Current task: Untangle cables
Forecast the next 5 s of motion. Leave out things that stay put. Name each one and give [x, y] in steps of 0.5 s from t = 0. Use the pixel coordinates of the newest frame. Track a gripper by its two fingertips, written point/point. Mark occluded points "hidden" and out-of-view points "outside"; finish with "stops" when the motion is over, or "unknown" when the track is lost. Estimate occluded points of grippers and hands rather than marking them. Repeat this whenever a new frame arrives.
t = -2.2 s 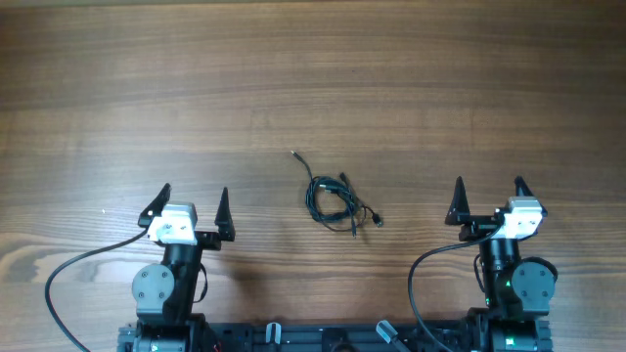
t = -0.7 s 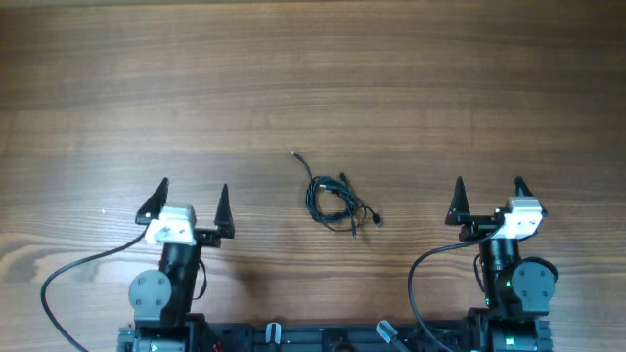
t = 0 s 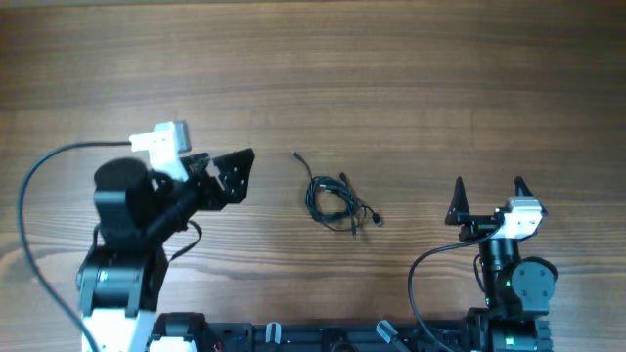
tangled black cable bundle: [335, 199] [335, 199] [335, 199] [330, 185] [323, 189] [322, 194] [325, 188] [328, 180] [332, 173] stops
robot's left gripper: [211, 156]/[252, 153] [257, 182]/[287, 165] [290, 186]/[310, 183] [311, 189]/[312, 189] [283, 193]/[302, 180] [280, 192]/[303, 194] [293, 194]/[302, 195] [301, 196]/[302, 196] [303, 168]/[303, 168] stops
robot's right gripper: [459, 180]/[514, 179] [459, 180]/[514, 179] [459, 180]/[514, 179] [459, 180]/[514, 179] [459, 180]/[514, 179] [459, 180]/[514, 179] [459, 180]/[514, 179] [459, 180]/[514, 179] [459, 180]/[514, 179] [459, 180]/[514, 179] [467, 175]/[488, 184]

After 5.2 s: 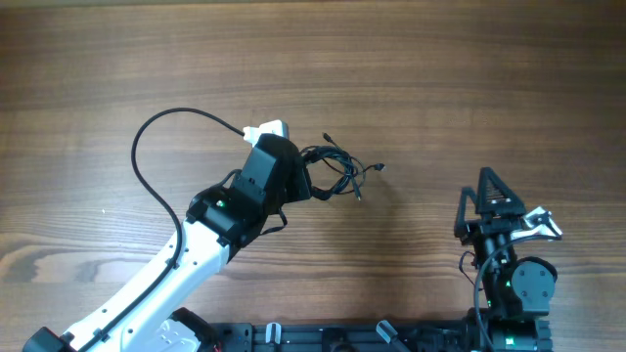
tangled black cable bundle: [333, 170] [332, 163] [334, 155] [336, 170] [338, 182] [335, 180] [333, 178] [327, 180] [320, 182] [301, 179] [299, 186]
robot's left gripper: [301, 169]/[301, 169] [303, 166]/[303, 166] [303, 159]/[303, 159] [307, 172]/[307, 172] [318, 176]/[318, 176] [297, 176]/[298, 176] [292, 166]/[292, 166] [287, 151]/[288, 151] [252, 136]/[253, 135] [279, 171]/[305, 158] [266, 192]/[287, 178]
robot's right gripper: [483, 171]/[464, 188] [422, 192]/[437, 197] [399, 177]/[413, 188] [355, 183]/[367, 186] [361, 189]/[362, 189] [360, 187]/[360, 187] [363, 184]/[364, 184] [376, 197]/[377, 198] [388, 183]/[413, 198] [384, 187]/[411, 204] [382, 196]/[409, 214]

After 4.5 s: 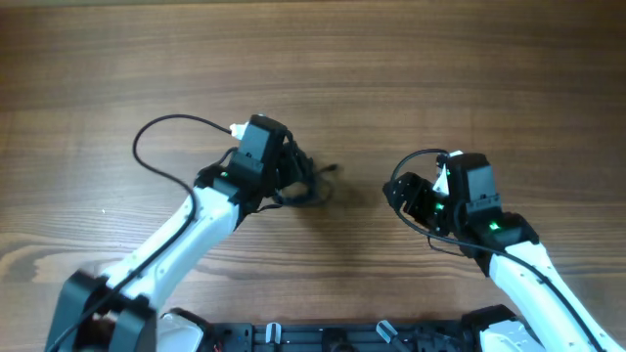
tangled black cable bundle: [301, 179] [299, 186] [299, 186] [297, 185] [297, 186] [298, 184] [304, 171] [316, 172] [328, 170] [337, 168] [308, 154]
robot's left gripper: [279, 171]/[305, 158] [266, 192]/[287, 178] [259, 194]/[279, 179] [270, 179]/[284, 177] [262, 174]/[285, 174] [268, 171]/[280, 171] [272, 173]/[273, 173] [293, 168]/[294, 168] [303, 166]/[303, 166] [315, 160]/[316, 160] [293, 137]/[294, 137]
robot's right gripper: [384, 187]/[411, 204] [382, 196]/[409, 214] [368, 194]/[393, 206] [362, 193]/[387, 206] [365, 185]/[392, 199] [371, 181]/[400, 196] [370, 183]/[398, 199] [325, 205]/[346, 215] [350, 190]/[357, 196] [353, 199]/[369, 204] [357, 207]/[376, 211]

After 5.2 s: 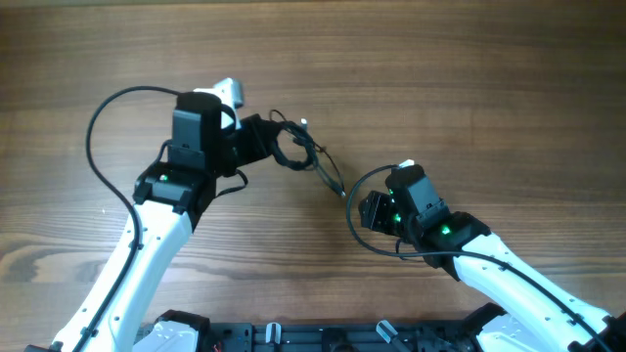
tangled black cable bundle: [298, 149] [291, 152] [287, 155] [293, 162] [286, 163] [284, 161] [288, 166] [303, 176] [321, 188] [339, 199] [348, 182]
robot's left gripper: [276, 127]/[276, 127] [269, 131]/[270, 130] [259, 136]/[260, 135] [272, 144]/[272, 144] [263, 145]/[263, 145] [252, 128]/[252, 128] [254, 133]/[254, 133] [319, 156]/[319, 157] [334, 167]/[334, 168] [340, 172]/[340, 172] [312, 161]/[337, 162]
robot's right gripper: [359, 205]/[382, 211] [322, 191]/[352, 191] [311, 206]/[335, 187] [306, 200]/[319, 190] [309, 199]/[310, 199] [324, 216]/[326, 215] [337, 204]/[371, 209] [349, 185]/[372, 174] [352, 189]/[359, 181] [343, 195]/[348, 188] [354, 172]/[355, 171]

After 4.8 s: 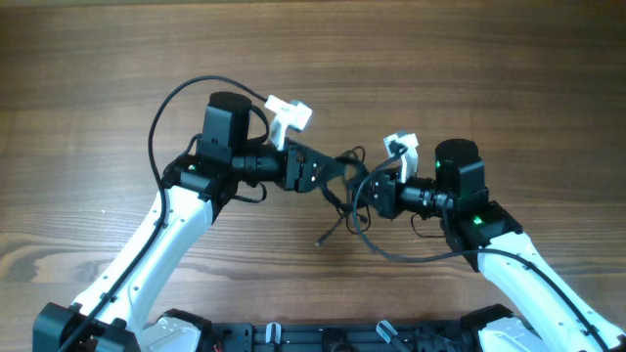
tangled black cable bundle: [346, 188] [350, 169] [344, 164] [331, 161] [335, 164] [338, 166] [339, 166] [344, 160] [345, 168] [346, 175] [339, 168]
robot's left gripper: [325, 160]/[343, 167] [320, 168]/[345, 168] [330, 168]/[331, 168] [321, 164]/[322, 164] [327, 168]/[327, 168] [332, 170]/[333, 170] [332, 157]/[332, 157] [332, 158]/[333, 159] [335, 165]/[336, 165] [340, 168]/[340, 169] [343, 174]/[343, 175]
robot's right gripper: [351, 182]/[351, 181] [354, 167]/[355, 168] [347, 169]/[356, 169] [353, 162]/[371, 156] [353, 155]/[375, 146] [356, 158]/[382, 147] [348, 181]/[363, 163] [374, 155]/[391, 142] [365, 167]/[381, 146] [347, 176]/[361, 153] [366, 155]/[381, 154]

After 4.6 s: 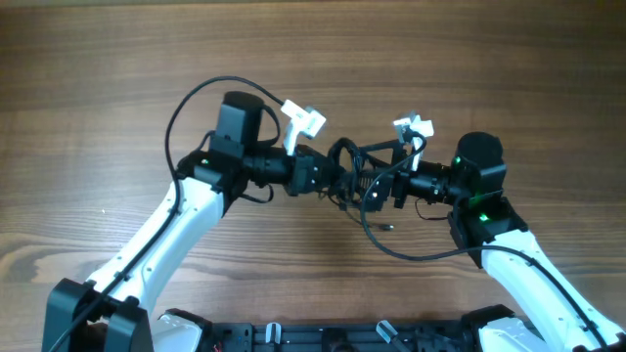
tangled black cable bundle: [346, 177] [337, 166] [328, 155] [324, 152] [320, 151] [323, 154] [330, 159] [335, 164] [342, 167] [347, 171] [351, 176]
robot's left gripper: [346, 174]/[346, 174] [341, 172]/[341, 173] [309, 152]/[309, 152] [292, 144]/[292, 144] [299, 149]/[299, 148] [313, 157]/[314, 157] [327, 159]/[327, 158] [320, 161]/[321, 160] [323, 167]/[324, 167] [345, 184]/[346, 184] [357, 191]/[357, 191]
robot's right gripper: [343, 177]/[358, 152] [380, 151]/[389, 152] [434, 149]/[440, 153] [397, 147]/[432, 156] [364, 173]/[376, 174] [332, 169]/[336, 177] [325, 170]/[327, 179] [322, 175]/[322, 175] [340, 167]/[340, 167] [352, 169]/[352, 169] [359, 172]/[360, 172]

